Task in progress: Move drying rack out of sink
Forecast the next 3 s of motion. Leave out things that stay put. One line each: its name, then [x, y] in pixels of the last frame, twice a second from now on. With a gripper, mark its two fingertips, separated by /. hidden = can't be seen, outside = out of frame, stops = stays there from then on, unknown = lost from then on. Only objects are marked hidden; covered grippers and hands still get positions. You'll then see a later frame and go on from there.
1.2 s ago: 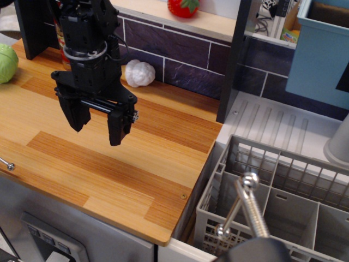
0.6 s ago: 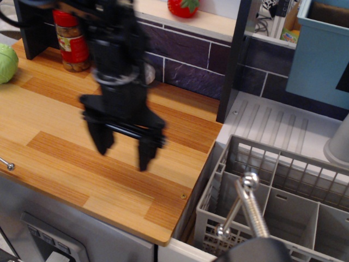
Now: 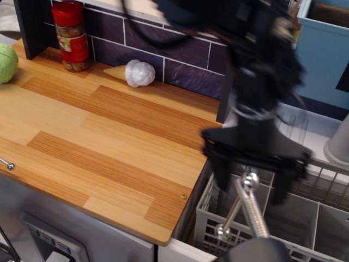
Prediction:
gray plastic drying rack: [315, 231] [316, 229] [321, 220] [325, 210] [324, 178] [263, 144] [179, 128]
black robot gripper: [223, 190]/[277, 204] [246, 221]/[296, 236] [254, 213]/[290, 223] [263, 205]/[284, 211] [261, 171]/[274, 175] [195, 124]/[209, 128] [111, 99]/[123, 103]

